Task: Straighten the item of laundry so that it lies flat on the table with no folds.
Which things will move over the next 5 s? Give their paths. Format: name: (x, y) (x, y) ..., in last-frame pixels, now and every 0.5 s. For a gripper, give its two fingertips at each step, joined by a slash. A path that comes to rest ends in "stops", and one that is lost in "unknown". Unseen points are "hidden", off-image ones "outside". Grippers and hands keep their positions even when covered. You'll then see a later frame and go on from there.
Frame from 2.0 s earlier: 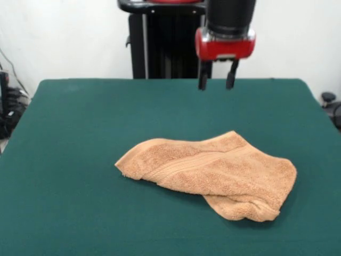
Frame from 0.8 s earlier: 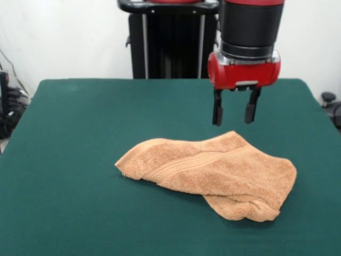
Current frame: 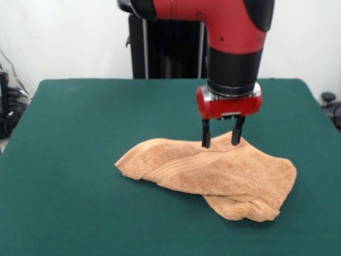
gripper: (235, 145)/(213, 147) (231, 164)/(210, 166) (228, 167)/(209, 169) (225, 169)/(212, 171) (218, 170)/(218, 170) (218, 159)/(218, 159) (220, 111)/(220, 111) (223, 110)/(223, 110) (227, 124)/(227, 124) (237, 124)/(220, 127) (250, 130)/(231, 133)

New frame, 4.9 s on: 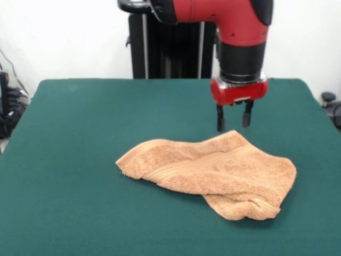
orange towel: (218, 173) (218, 173) (218, 173) (218, 173) (218, 173) (218, 173) (218, 173) (218, 173) (219, 170) (226, 149) (229, 130)
gripper: (245, 127)/(227, 131) (262, 138)/(243, 142) (263, 141)/(243, 144) (253, 143)/(234, 146) (243, 145)/(225, 148) (242, 146)/(225, 149) (237, 148)/(229, 150) (232, 149)/(232, 149) (233, 146)/(233, 146) (238, 118)/(238, 118) (239, 94)/(239, 94)

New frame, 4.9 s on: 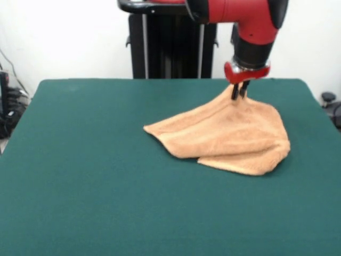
orange towel: (229, 134) (229, 122) (229, 122) (229, 122) (229, 122) (229, 122) (229, 122) (229, 124) stops
gripper: (239, 97)/(239, 97) (238, 93)/(238, 93) (245, 92)/(232, 95) (246, 91)/(232, 94) (246, 93)/(231, 95) (242, 114)/(226, 116) (240, 128)/(223, 130) (239, 133)/(222, 135) (241, 136)/(223, 138) (245, 129)/(226, 131) (249, 129)/(229, 130)

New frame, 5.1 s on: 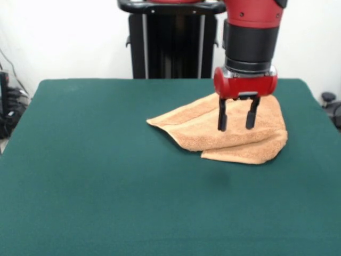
orange towel: (229, 126) (229, 126) (229, 126) (229, 126) (229, 126) (229, 127) (229, 127) (229, 127) (228, 128) (224, 132) (224, 133)
gripper: (249, 130)/(229, 131) (249, 138)/(229, 140) (255, 141)/(236, 143) (252, 147)/(234, 149) (250, 154)/(232, 157) (250, 157)/(232, 159) (244, 158)/(244, 158) (244, 159)/(244, 159) (247, 155)/(247, 155) (255, 148)/(255, 148) (257, 150)/(257, 150)

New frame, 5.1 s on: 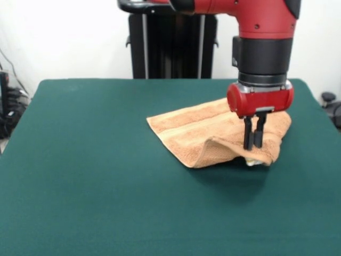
orange towel: (224, 133) (225, 134) (227, 140) (230, 155) stops
gripper: (257, 150)/(257, 150) (263, 152)/(263, 152) (264, 160)/(258, 161) (277, 169)/(255, 172) (285, 168)/(263, 171) (276, 162)/(255, 166) (263, 155)/(244, 158) (232, 147)/(212, 149) (221, 144)/(201, 147) (234, 143)/(214, 145) (284, 144)/(266, 147)

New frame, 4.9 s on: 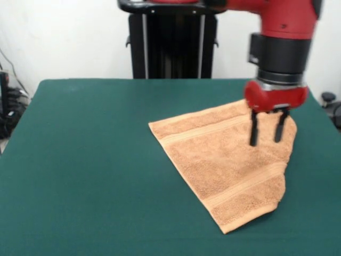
gripper: (277, 143)/(259, 146) (307, 153)/(288, 153) (278, 166)/(259, 163) (264, 171)/(245, 166) (264, 169)/(245, 163) (267, 158)/(247, 152) (251, 149)/(230, 142) (224, 141)/(204, 133) (211, 133)/(193, 126) (212, 131)/(195, 125) (206, 137)/(189, 132)

